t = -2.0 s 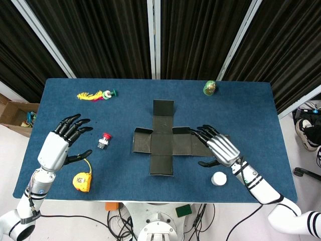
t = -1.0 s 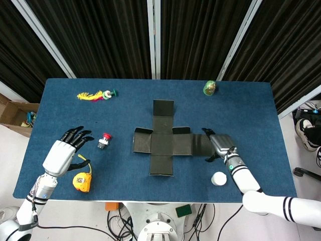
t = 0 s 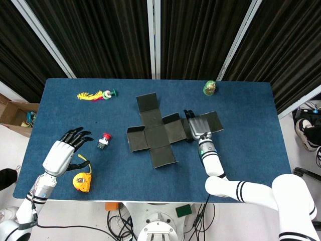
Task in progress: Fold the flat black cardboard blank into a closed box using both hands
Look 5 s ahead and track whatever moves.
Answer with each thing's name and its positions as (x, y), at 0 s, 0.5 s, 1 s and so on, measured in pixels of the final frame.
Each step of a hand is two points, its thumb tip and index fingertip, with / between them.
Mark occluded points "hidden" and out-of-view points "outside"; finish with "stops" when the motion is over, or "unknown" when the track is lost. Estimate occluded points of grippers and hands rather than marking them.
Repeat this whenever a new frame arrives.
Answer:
left robot hand: (90, 162)/(93, 140) (90, 163)/(94, 141) (89, 163)/(92, 141) (88, 164)/(91, 142) (87, 165)/(90, 142) (93, 152)/(98, 129) (108, 144)/(118, 109) (121, 142)/(130, 113) (133, 146)/(141, 115) (143, 148)/(148, 116) (145, 153)/(150, 122)
right robot hand: (188, 141)/(184, 110) (197, 142)/(190, 113) (194, 140)/(184, 113) (191, 140)/(182, 115) (190, 141)/(181, 117) (191, 140)/(184, 115) (190, 140)/(184, 116) (189, 139)/(182, 115) (185, 139)/(178, 115) (181, 137)/(172, 114) (175, 138)/(166, 118)

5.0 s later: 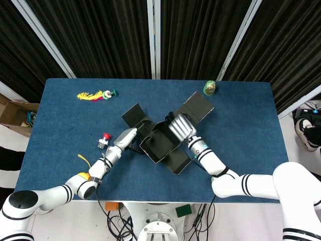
black cardboard box blank: (168, 133) (163, 132) (160, 132) (156, 130) (157, 132) (156, 133) (153, 131) (152, 130) (148, 127) (142, 122) (136, 114)
left robot hand: (145, 153)/(150, 122) (148, 158)/(153, 127) (151, 156)/(153, 126) (152, 157)/(153, 128) (155, 154)/(151, 130) (155, 155)/(150, 132) (150, 155)/(146, 131) (149, 155)/(145, 131) (145, 152)/(140, 128) (140, 146)/(132, 123) (131, 138)/(122, 118)
right robot hand: (175, 138)/(166, 118) (170, 140)/(159, 123) (167, 141)/(156, 125) (164, 140)/(151, 124) (162, 140)/(152, 126) (161, 138)/(141, 121) (168, 135)/(152, 115) (169, 136)/(154, 114) (174, 134)/(161, 109) (192, 127)/(186, 99) (208, 123)/(208, 92)

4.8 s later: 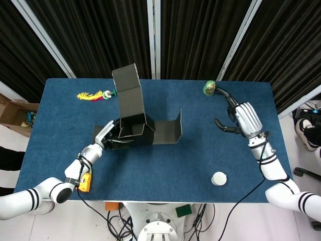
black cardboard box blank: (137, 116) (135, 111) (136, 113) (134, 117) (134, 124) (136, 131) (137, 133) stops
left robot hand: (133, 141)/(123, 119) (128, 134)/(119, 116) (132, 138)/(124, 119) (134, 145)/(128, 122) (133, 151)/(131, 128) (134, 158)/(135, 133) (134, 160)/(135, 135) (135, 160)/(136, 135) (136, 161)/(137, 135) (138, 161)/(138, 134) (139, 160)/(138, 133)
right robot hand: (215, 119)/(212, 90) (198, 127)/(202, 95) (168, 122)/(166, 91) (158, 130)/(145, 110) (154, 141)/(142, 129) (153, 151)/(144, 142) (153, 153)/(143, 146) (153, 154)/(142, 148) (153, 155)/(143, 149) stops

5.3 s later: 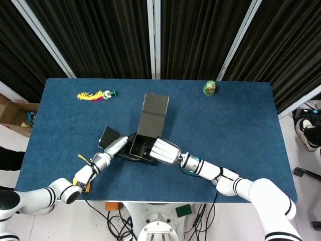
black cardboard box blank: (140, 133) (139, 131) (139, 131) (140, 131) (140, 131) (141, 130) (143, 130) (144, 130) (144, 130) (146, 129) (147, 129)
right robot hand: (154, 158)/(145, 153) (155, 157)/(147, 150) (156, 157)/(149, 147) (156, 159)/(150, 150) (156, 159)/(150, 150) (157, 158)/(150, 149) (159, 158)/(152, 149) (160, 158)/(152, 149) (160, 158)/(153, 149) (167, 155)/(152, 143) (174, 153)/(154, 134)

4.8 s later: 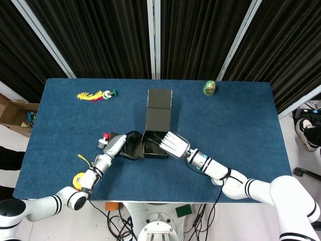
black cardboard box blank: (147, 129) (147, 129) (147, 129) (146, 128) (145, 128) (143, 124) (143, 114) (147, 110) (153, 117) (153, 119) (152, 120)
left robot hand: (140, 158)/(141, 134) (135, 157)/(134, 126) (130, 156)/(127, 124) (127, 156)/(124, 123) (125, 156)/(122, 123) (122, 154)/(118, 124) (119, 158)/(118, 138) (122, 159)/(124, 145) (129, 146)/(134, 135) (136, 148)/(141, 137) (138, 146)/(146, 135)
right robot hand: (169, 154)/(147, 139) (182, 152)/(165, 128) (172, 159)/(170, 134) (166, 160)/(171, 134) (162, 157)/(168, 132) (154, 153)/(165, 128) (150, 143)/(164, 120) (156, 142)/(169, 118) (156, 154)/(168, 128) (156, 155)/(166, 128) (156, 156)/(165, 129)

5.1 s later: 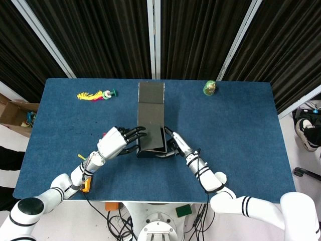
black cardboard box blank: (151, 120) (152, 121) (153, 125) (154, 128) (155, 129) (155, 129) (154, 129) (152, 129) (146, 123) (141, 123) (144, 124)
left robot hand: (138, 146)/(147, 134) (139, 151)/(151, 142) (142, 156)/(151, 146) (143, 159)/(152, 149) (144, 159)/(151, 151) (145, 159)/(151, 153) (145, 159)/(150, 153) (143, 158)/(149, 152) (137, 150)/(144, 143) (122, 152)/(130, 137) (119, 153)/(126, 132)
right robot hand: (155, 156)/(165, 129) (158, 155)/(166, 130) (161, 157)/(166, 131) (164, 160)/(167, 133) (165, 161)/(168, 134) (166, 162)/(168, 135) (165, 163)/(167, 135) (164, 164)/(165, 136) (156, 157)/(160, 130) (152, 157)/(155, 127) (153, 160)/(156, 129)

